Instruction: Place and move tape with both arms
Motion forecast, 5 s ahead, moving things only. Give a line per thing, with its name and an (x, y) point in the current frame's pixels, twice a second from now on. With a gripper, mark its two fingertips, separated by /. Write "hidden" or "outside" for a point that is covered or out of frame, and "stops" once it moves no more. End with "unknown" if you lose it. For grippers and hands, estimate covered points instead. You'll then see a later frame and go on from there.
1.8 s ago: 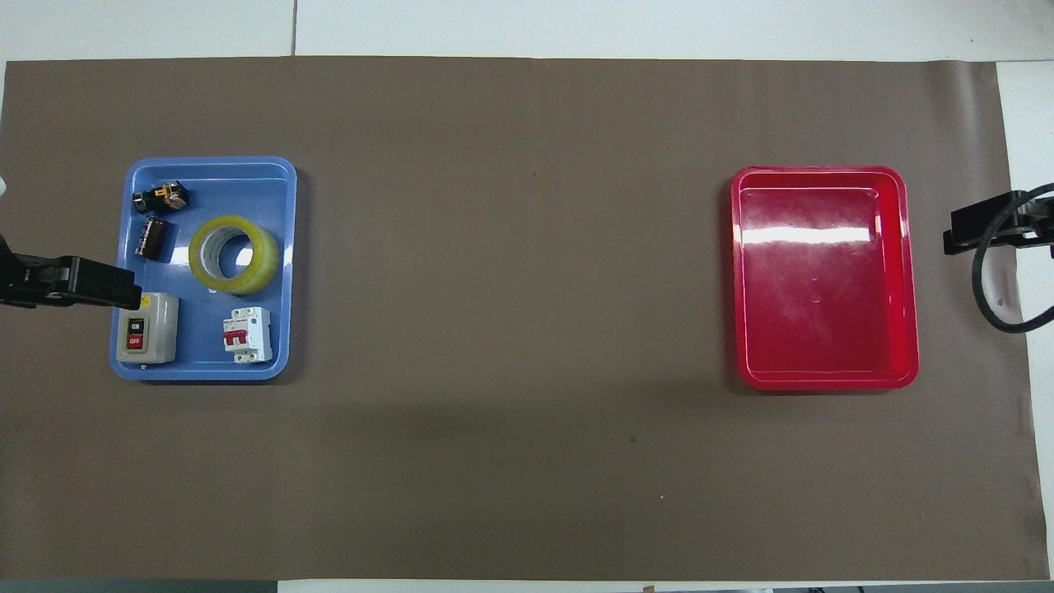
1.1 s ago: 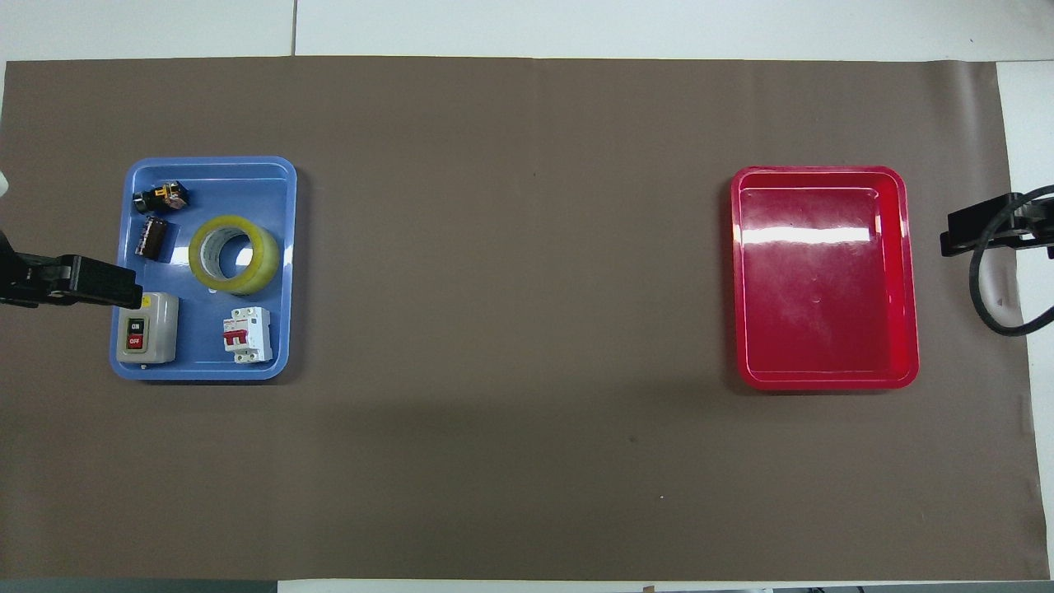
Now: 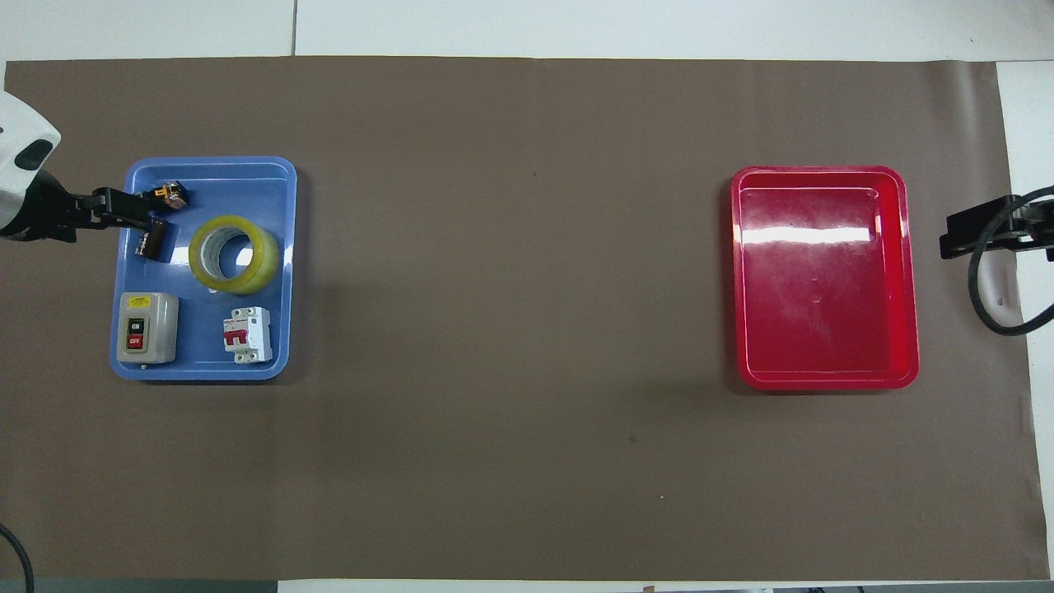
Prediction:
yellow tape roll: (234, 254) (234, 254) (234, 253) (230, 248) (323, 226) (451, 226) (539, 260) stops
robot's left gripper: (141, 222)/(69, 232) (189, 242)/(127, 250) (209, 250)/(164, 258) (207, 254)/(193, 256) (222, 221)/(206, 225) (431, 236)/(416, 243) (524, 267)/(511, 273) (519, 272)/(507, 277) (505, 236)/(453, 262) (222, 226)/(138, 250) (98, 287)/(4, 299)
robot's right gripper: (1051, 248)/(950, 246) (1049, 248)/(949, 247) (1049, 249)/(949, 248) (1050, 250)/(950, 248) (1051, 250)/(951, 248) (1052, 251)/(953, 248) (1052, 251)/(953, 248) outside/(955, 248) outside/(955, 248) outside/(955, 250) (872, 221)/(784, 227)

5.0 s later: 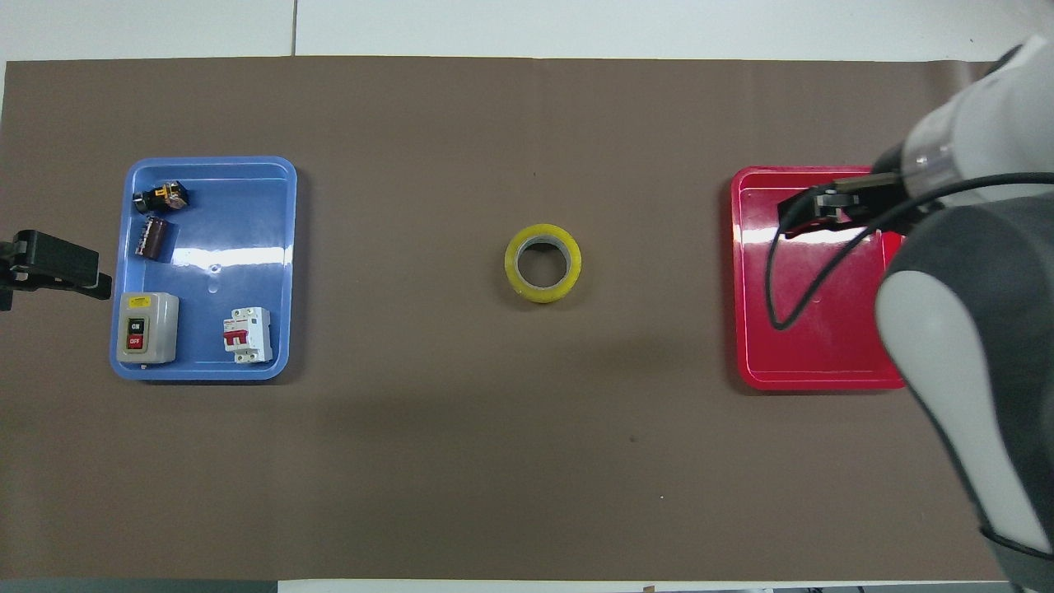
yellow tape roll: (543, 264) (543, 264) (544, 264) (547, 266) (559, 265) (699, 244) (823, 258) (833, 285) stops
robot's left gripper: (98, 287)/(4, 299) (103, 292)/(11, 299) (120, 291)/(28, 296) (144, 294)/(53, 296) (142, 294)/(51, 295) (148, 290)/(58, 291) (177, 290)/(92, 290) (173, 285)/(87, 284) (156, 286)/(66, 285) stops
robot's right gripper: (879, 221)/(791, 227) (671, 232)/(605, 240) (620, 238)/(563, 251) (605, 248)/(553, 265) (589, 257)/(577, 261) (750, 222)/(736, 227) (862, 236)/(849, 242) (871, 267)/(859, 273) (866, 271)/(854, 277) (865, 269)/(843, 278) (913, 231)/(847, 246)

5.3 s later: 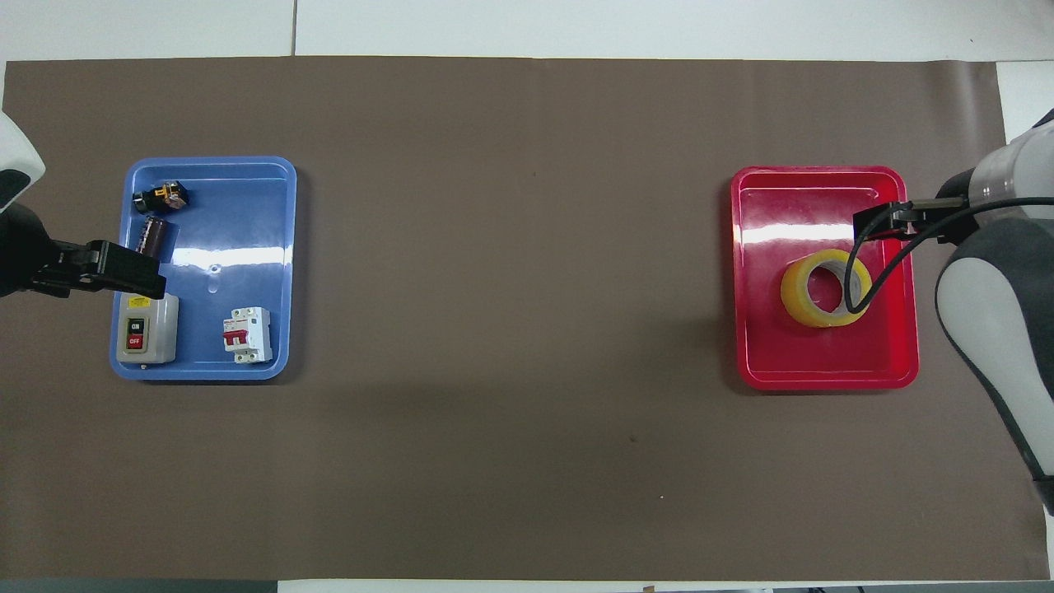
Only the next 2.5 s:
robot's right gripper: (940, 233)/(861, 234) outside/(986, 256) outside/(962, 255) outside/(962, 258) outside/(970, 255) outside/(970, 256)

